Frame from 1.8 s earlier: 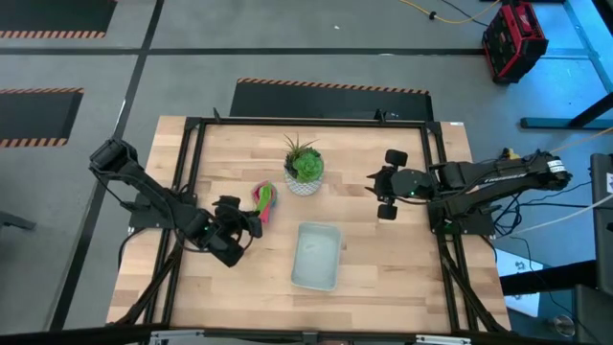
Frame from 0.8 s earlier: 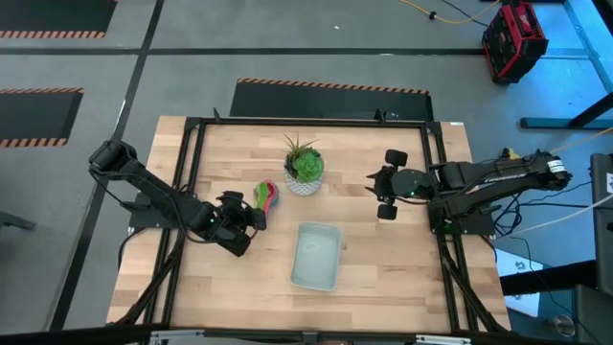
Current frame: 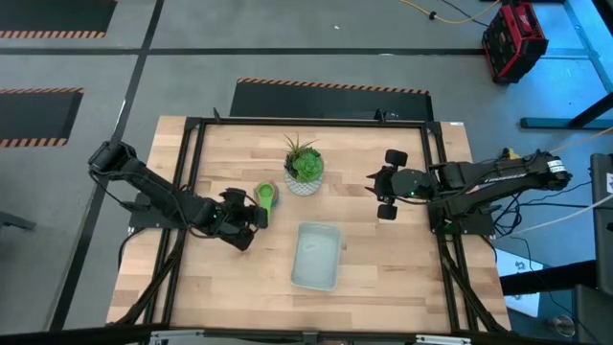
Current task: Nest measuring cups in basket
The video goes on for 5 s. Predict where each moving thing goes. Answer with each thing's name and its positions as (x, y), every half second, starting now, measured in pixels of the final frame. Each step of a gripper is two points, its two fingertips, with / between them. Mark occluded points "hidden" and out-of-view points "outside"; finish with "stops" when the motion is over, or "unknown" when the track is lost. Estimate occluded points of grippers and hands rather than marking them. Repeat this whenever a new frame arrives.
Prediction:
robot's left gripper: (257, 207)/(263, 208) (256, 211)/(262, 213) (255, 213)/(261, 215) (255, 213)/(262, 215) (250, 208)/(260, 212) (242, 202)/(261, 211) (247, 205)/(260, 212) (248, 203)/(256, 208) (253, 203)/(260, 207) (257, 205)/(264, 208) (263, 207)/(271, 210)

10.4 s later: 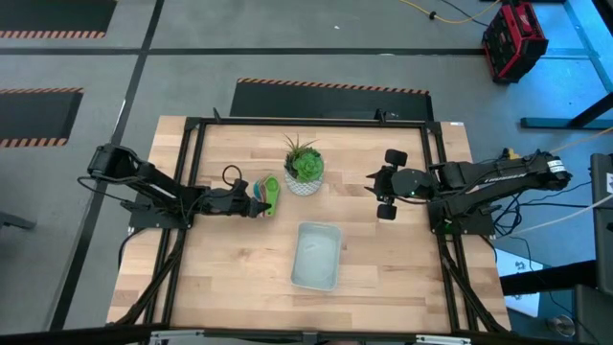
nested colorful measuring cups: (266, 194) (271, 196) (281, 210) (298, 230) (313, 246) (318, 249) (316, 247) (313, 246) (312, 247) (313, 250) (316, 253)
robot's left gripper: (270, 205)/(272, 206) (273, 207)/(274, 208) (278, 225)/(278, 225) (295, 247)/(295, 249) (308, 262)/(309, 264) (314, 262)/(315, 263) (314, 259)/(316, 260) (310, 259)/(312, 260) stops
robot's right gripper: (365, 186)/(367, 177) (365, 186)/(367, 177) (365, 186)/(367, 177) (361, 185)/(363, 176) (358, 185)/(359, 176) (350, 202)/(349, 192) stops

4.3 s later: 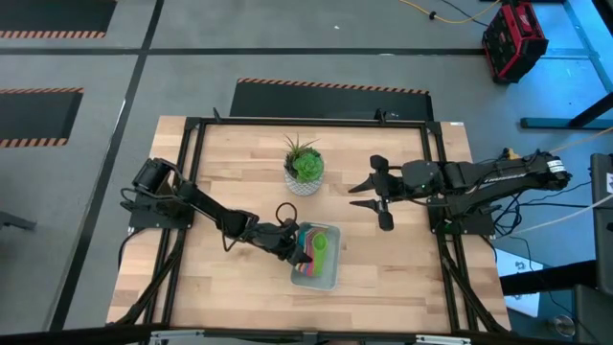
robot's left gripper: (308, 258)/(312, 260) (308, 257)/(312, 259) (307, 259)/(311, 261) (306, 260)/(310, 263) (308, 260)/(311, 264) (310, 248)/(312, 254) (312, 236)/(314, 243) (309, 237)/(311, 245) stops
robot's right gripper: (350, 202)/(349, 192) (350, 202)/(349, 192) (350, 202)/(349, 192) (350, 202)/(349, 192) (350, 203)/(349, 193) (341, 235)/(337, 225) (331, 246)/(327, 237) (328, 247)/(325, 239) (322, 250)/(319, 241) stops

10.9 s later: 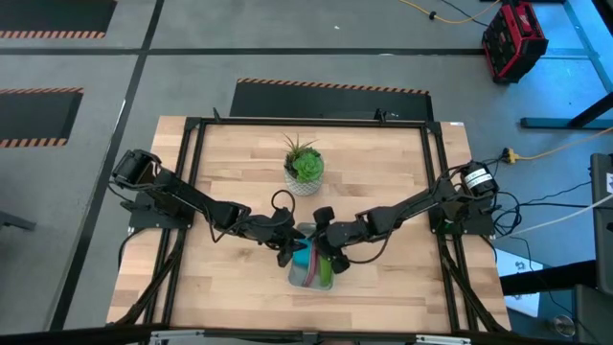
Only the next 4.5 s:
robot's left gripper: (306, 238)/(308, 246) (309, 235)/(311, 243) (303, 249)/(306, 258) (297, 264)/(302, 272) (297, 265)/(304, 271) (310, 277)/(318, 281) (308, 279)/(317, 284) (305, 270)/(314, 274) stops
robot's right gripper: (313, 250)/(309, 238) (313, 250)/(309, 238) (313, 251)/(308, 238) (315, 252)/(311, 238) (324, 248)/(319, 235) (351, 240)/(345, 226) (367, 241)/(361, 227) stops

